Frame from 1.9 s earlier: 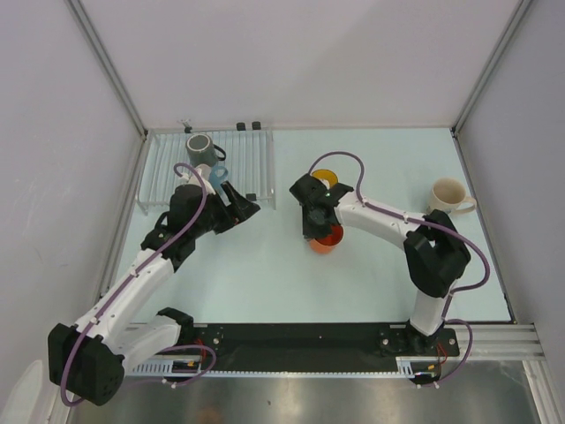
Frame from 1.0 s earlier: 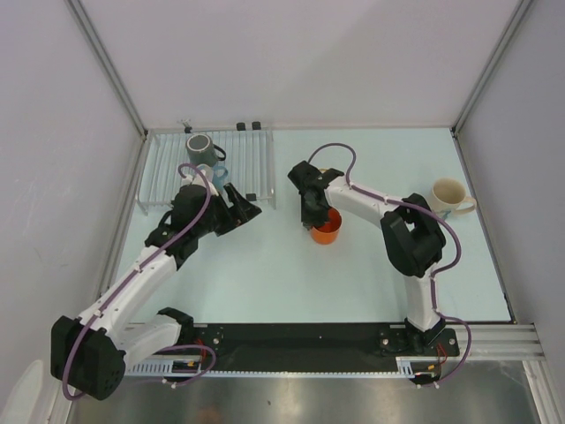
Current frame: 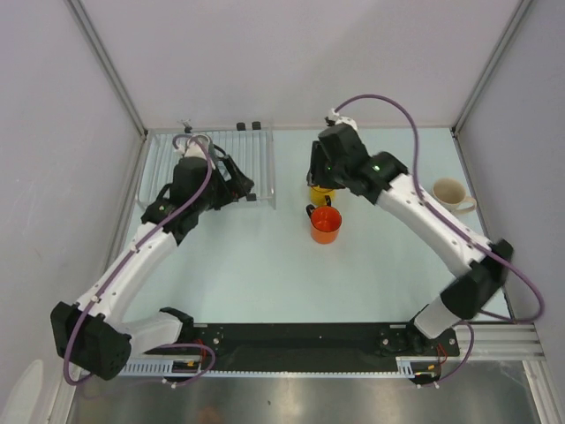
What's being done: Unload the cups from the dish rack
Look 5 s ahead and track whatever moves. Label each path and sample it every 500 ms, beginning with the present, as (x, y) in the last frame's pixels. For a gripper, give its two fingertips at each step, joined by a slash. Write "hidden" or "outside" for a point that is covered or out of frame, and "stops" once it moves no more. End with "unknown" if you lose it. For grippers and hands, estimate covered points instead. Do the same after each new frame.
dark grey mug: (203, 152) (203, 152) (203, 152) (203, 152) (203, 152) (203, 152) (204, 151) (209, 143) (215, 132) (226, 130) (251, 167)
robot's left gripper: (227, 193)/(252, 183) (198, 144)/(223, 131) (188, 149)/(210, 135) (188, 145)/(210, 130) (188, 146)/(209, 130) (188, 149)/(210, 133) (193, 155)/(214, 140) (195, 153)/(213, 140) (201, 158)/(221, 144) (208, 131)/(227, 118) (244, 172)/(248, 163)
robot's right gripper: (309, 178)/(323, 179) (318, 186)/(335, 185) (307, 197)/(323, 196) (304, 199)/(320, 197) (303, 202)/(319, 200) (303, 202)/(319, 201) (306, 200)/(322, 199) (305, 201)/(321, 200) (312, 198)/(328, 198) (326, 190)/(341, 191) (325, 187)/(334, 189)

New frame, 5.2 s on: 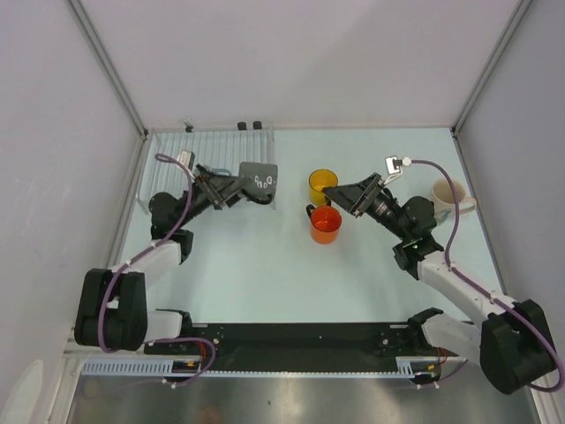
dark grey mug: (259, 181) (273, 210) (278, 216) (286, 210) (304, 205) (323, 207) (328, 255) (328, 262) stops
robot's left gripper: (252, 185)/(250, 178) (268, 211)/(265, 213) (272, 215)/(270, 217) (278, 216)/(276, 218) (280, 210)/(284, 212) (262, 215)/(278, 206) (247, 231)/(268, 220) (246, 233)/(267, 222) (246, 235)/(267, 224) (247, 236)/(268, 225) (241, 223)/(264, 213)
robot's right gripper: (323, 188)/(326, 190) (298, 198)/(298, 197) (280, 209)/(281, 208) (273, 208)/(273, 208) (301, 195)/(301, 195) (312, 209)/(316, 209) (318, 259)/(322, 258) (312, 265)/(316, 265) (310, 263)/(314, 262) (306, 260)/(317, 259) (299, 214)/(317, 213)

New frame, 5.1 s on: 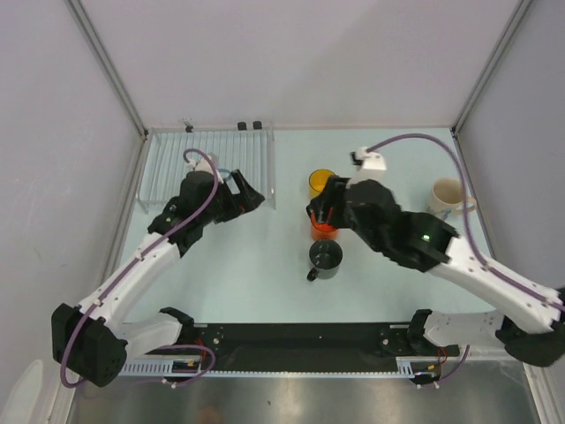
robot's left gripper: (237, 207)/(262, 197) (205, 163)/(233, 151) (188, 169)/(214, 156) (194, 180)/(219, 168) (199, 179)/(217, 169) (200, 179)/(218, 169) (196, 185)/(222, 173) (202, 188)/(228, 176) (203, 192)/(230, 181) (197, 191)/(222, 179) (202, 189)/(221, 180)
robot's right gripper: (312, 201)/(331, 201) (322, 217)/(341, 215) (321, 209)/(339, 208) (321, 211)/(339, 210) (321, 213)/(339, 213) (321, 215)/(338, 215) (321, 217)/(338, 217) (321, 220)/(338, 220) stops

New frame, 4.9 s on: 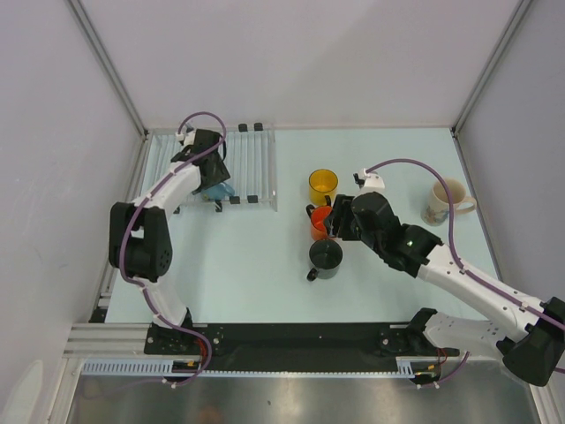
light blue mug: (214, 184) (217, 180) (235, 158) (251, 167) (257, 177) (267, 187) (275, 194) (288, 195) (333, 199) (380, 200) (384, 205)
robot's left gripper: (202, 189)/(220, 180) (204, 181)/(224, 172) (218, 157)/(236, 148) (251, 167)/(258, 160) (258, 177)/(256, 174) (268, 187)/(266, 185) (277, 194)/(275, 193) (281, 196)/(280, 195) (261, 178)/(268, 170) (246, 195)/(258, 184) (247, 203)/(259, 191)
robot's right gripper: (325, 221)/(341, 221) (325, 220)/(342, 221) (327, 217)/(344, 218) (329, 201)/(343, 203) (316, 192)/(322, 195) (294, 175)/(299, 177) (275, 183)/(275, 183) (283, 185)/(283, 186) (329, 189)/(330, 189) (370, 192)/(373, 192) (378, 196)/(380, 197)

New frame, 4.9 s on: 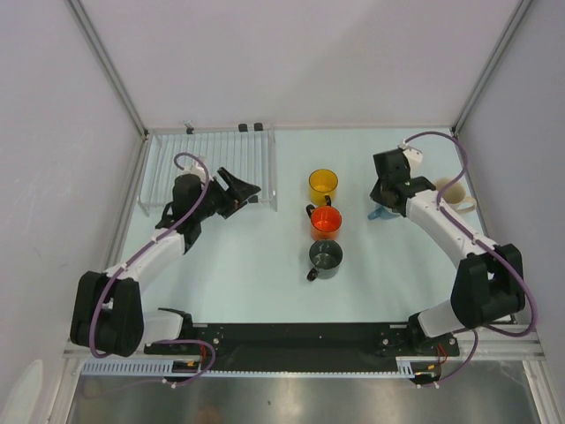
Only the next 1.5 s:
robot's left gripper: (247, 201)/(259, 189) (251, 208)/(263, 196) (250, 213)/(262, 199) (247, 212)/(261, 198)
robot's right gripper: (380, 196)/(382, 197) (369, 200)/(371, 201) (370, 197)/(373, 199) (366, 184)/(379, 190)

